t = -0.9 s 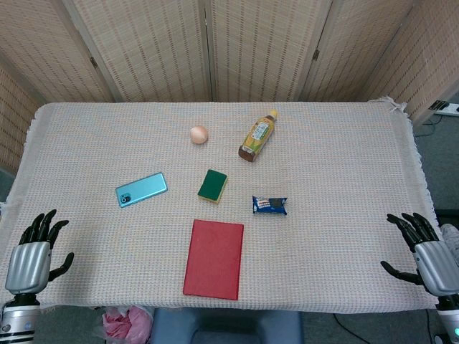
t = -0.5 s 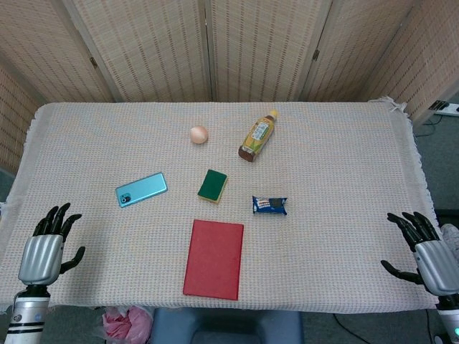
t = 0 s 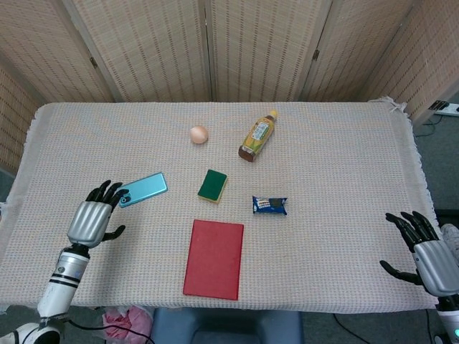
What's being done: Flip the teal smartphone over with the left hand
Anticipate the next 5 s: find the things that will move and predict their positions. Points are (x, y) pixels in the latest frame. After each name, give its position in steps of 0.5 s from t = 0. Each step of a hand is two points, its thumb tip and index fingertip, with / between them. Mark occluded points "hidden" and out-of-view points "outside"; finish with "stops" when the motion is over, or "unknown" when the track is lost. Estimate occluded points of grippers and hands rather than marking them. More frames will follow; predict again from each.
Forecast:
teal smartphone: (141, 190) (141, 190) (141, 190) (143, 191) (148, 194) (150, 210) stops
left robot hand: (124, 226)/(128, 191) (151, 200)/(159, 181) (151, 188)/(153, 175) (152, 185)/(152, 174) (158, 189)/(158, 178) (157, 200)/(163, 187) (151, 215)/(162, 187) (153, 223)/(163, 196) (153, 226)/(162, 200) stops

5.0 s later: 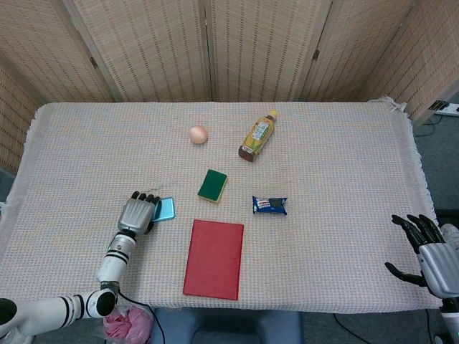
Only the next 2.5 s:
teal smartphone: (149, 211) (148, 210) (146, 206) (141, 196) stops
left robot hand: (152, 223)/(159, 198) (148, 220)/(156, 201) (144, 212)/(148, 201) (132, 188)/(138, 183) (124, 194)/(125, 159) (87, 220)/(78, 181)

